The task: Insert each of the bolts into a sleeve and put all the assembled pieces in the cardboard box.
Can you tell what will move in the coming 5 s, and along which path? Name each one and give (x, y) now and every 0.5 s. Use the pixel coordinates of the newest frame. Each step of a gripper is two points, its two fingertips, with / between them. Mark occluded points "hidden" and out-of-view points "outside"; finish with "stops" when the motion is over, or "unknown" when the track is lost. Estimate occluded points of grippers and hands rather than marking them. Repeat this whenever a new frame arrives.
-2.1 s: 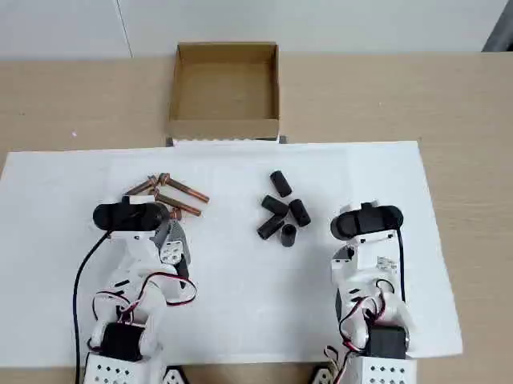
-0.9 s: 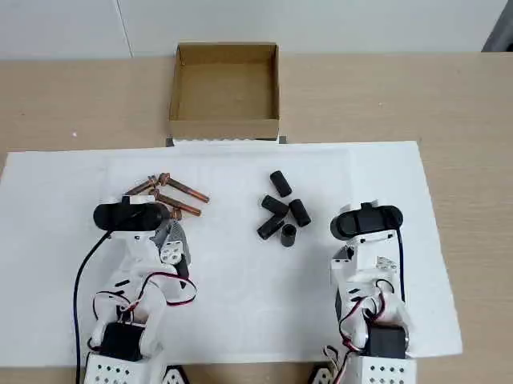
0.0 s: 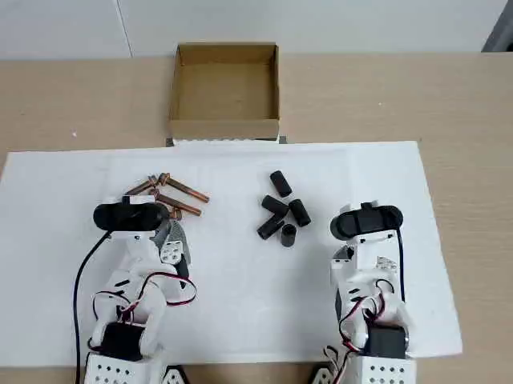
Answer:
left gripper: (169, 219)/(175, 220) (162, 217)/(167, 219) (134, 221)/(141, 223) (121, 218)/(128, 218) (121, 218)/(128, 218) (113, 223)/(121, 223) (102, 230)/(109, 230) (109, 229)/(117, 229) (114, 229)/(121, 229) stops
right gripper: (345, 235)/(352, 234) (345, 235)/(352, 234) (345, 235)/(352, 234) (345, 233)/(352, 231) (343, 224)/(350, 223) (339, 212)/(349, 210) (315, 187)/(329, 181) (284, 186)/(307, 175) (272, 189)/(297, 176) (271, 188)/(291, 178) (274, 185)/(288, 178)

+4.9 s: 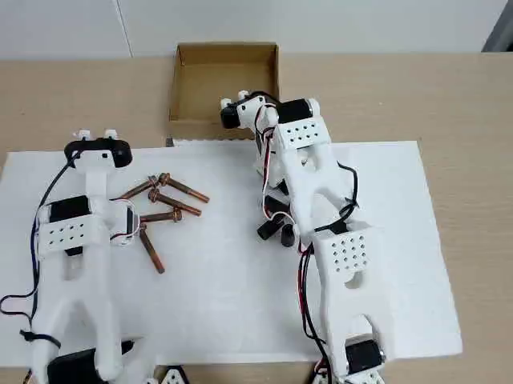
black cylindrical sleeve: (289, 235) (289, 235) (289, 235) (279, 249) (276, 255) stops
black cylindrical sleeve: hidden (300, 213) (295, 210) (296, 226) hidden (300, 213) stops
left gripper: (114, 229)/(121, 229) (114, 229)/(121, 229) (114, 229)/(121, 229) (114, 229)/(121, 229) (119, 224)/(126, 224) (137, 206)/(145, 207) (146, 199)/(155, 205) (146, 200)/(161, 219) (147, 201)/(162, 231) (154, 201)/(166, 225) (159, 210)/(165, 223)
right gripper: (274, 186)/(288, 179) (274, 182)/(288, 175) (277, 201)/(291, 194) (275, 216)/(289, 209) (284, 229)/(298, 222) (319, 239)/(335, 232) (353, 236)/(370, 231) stops

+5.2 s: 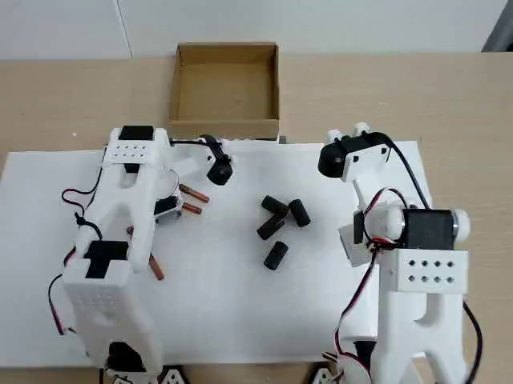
black cylindrical sleeve: hidden hidden hidden (366, 232) (326, 226) (276, 234) hidden hidden hidden hidden (242, 236)
copper-colored bolt: (152, 222) (165, 202) (179, 183) (188, 173) (185, 188) (195, 200) (208, 207) (217, 215) (219, 222) stops
left gripper: (161, 214)/(165, 222) (169, 194)/(175, 201) (177, 175)/(186, 180) (180, 165)/(192, 168) (170, 182)/(185, 182) (176, 196)/(194, 193) (186, 204)/(205, 199) (194, 211)/(213, 206) (196, 216)/(215, 212) stops
right gripper: (354, 237)/(371, 232) (356, 237)/(374, 232) (358, 236)/(377, 233) (356, 234)/(376, 230) (317, 231)/(335, 224) (266, 238)/(284, 229) (244, 246)/(261, 234) (241, 246)/(256, 233) (239, 245)/(253, 231) (236, 245)/(249, 229) (232, 241)/(243, 223)

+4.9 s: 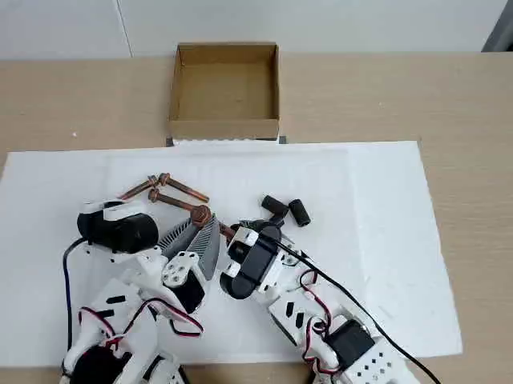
black cylindrical sleeve: (241, 235) (243, 238) (243, 238) (243, 239) (243, 238) (247, 242) (270, 222) (302, 192) (287, 112) (255, 66) hidden
copper-colored bolt: (217, 226) (217, 226) (216, 223) (228, 230) (236, 238) (244, 240) (269, 219) (303, 188) (284, 100) hidden hidden
left gripper: (194, 218)/(214, 215) (193, 218)/(213, 214) (192, 216)/(213, 212) (205, 223)/(224, 220) (214, 230)/(233, 227) (215, 224)/(245, 229) (149, 208)/(156, 207) (130, 221)/(136, 221) stops
right gripper: (232, 241)/(243, 222) (231, 242)/(244, 224) (231, 242)/(244, 224) (232, 242)/(242, 224) (231, 242)/(238, 222) (233, 241)/(240, 221) (258, 224)/(275, 210) (290, 189)/(309, 181) (276, 110)/(295, 104) (247, 68)/(264, 62) (242, 66)/(257, 58)

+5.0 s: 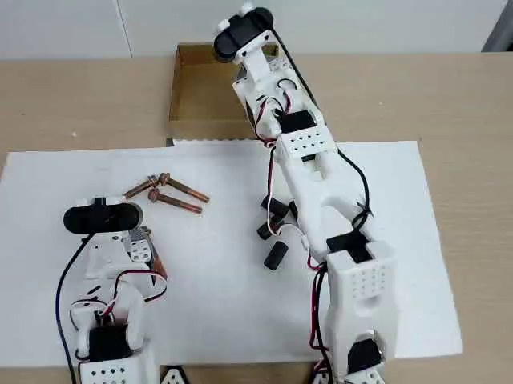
black cylindrical sleeve: (300, 213) (300, 213) (300, 213) (300, 213) (300, 213) (300, 213) (301, 212) (307, 205) (317, 193) (347, 208) (385, 220)
left gripper: (131, 222)/(138, 222) (131, 222)/(138, 222) (131, 222)/(138, 222) (131, 222)/(138, 222) (131, 222)/(138, 222) (131, 222)/(138, 222) (131, 222)/(138, 222) (131, 222)/(138, 222) (131, 222)/(138, 222) (119, 216)/(126, 216) (112, 228)/(126, 223)
right gripper: (242, 66)/(257, 58) (243, 72)/(276, 56) (259, 108)/(294, 92) (276, 166)/(307, 152) (288, 210)/(317, 197) (289, 221)/(313, 208) (293, 216)/(309, 208) (299, 211)/(314, 203) (310, 201)/(327, 194) (337, 215)/(358, 212) (371, 217)/(394, 219)

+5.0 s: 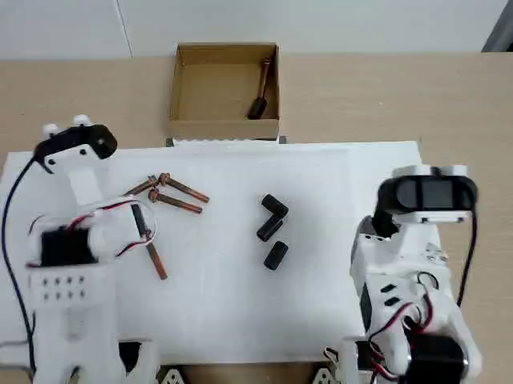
black cylindrical sleeve: (385, 220) (389, 215) (390, 211) (390, 210) (390, 210) (391, 210) (392, 218) (391, 233) (359, 233) (286, 231) (264, 228)
copper-colored bolt: (152, 253) (152, 253) (152, 253) (152, 253) (152, 253) (147, 252) (142, 223) (140, 207) (154, 221) (189, 208) (211, 206)
left gripper: (112, 228)/(126, 223) (121, 241)/(146, 233) (124, 243)/(152, 232) (127, 244)/(154, 234) (132, 248)/(153, 238) (138, 242)/(149, 238) (132, 213)/(145, 210) (128, 197)/(145, 194) (141, 212)/(158, 209) (174, 197)/(191, 194) (192, 195)/(212, 190)
right gripper: (371, 217)/(394, 219) (376, 213)/(399, 218) (377, 209)/(400, 215) (377, 208)/(400, 214) (377, 208)/(400, 214) (377, 208)/(400, 214) (378, 216)/(402, 222) (378, 230)/(401, 236) (347, 232)/(369, 233) (278, 235)/(296, 228) (255, 234)/(273, 225)

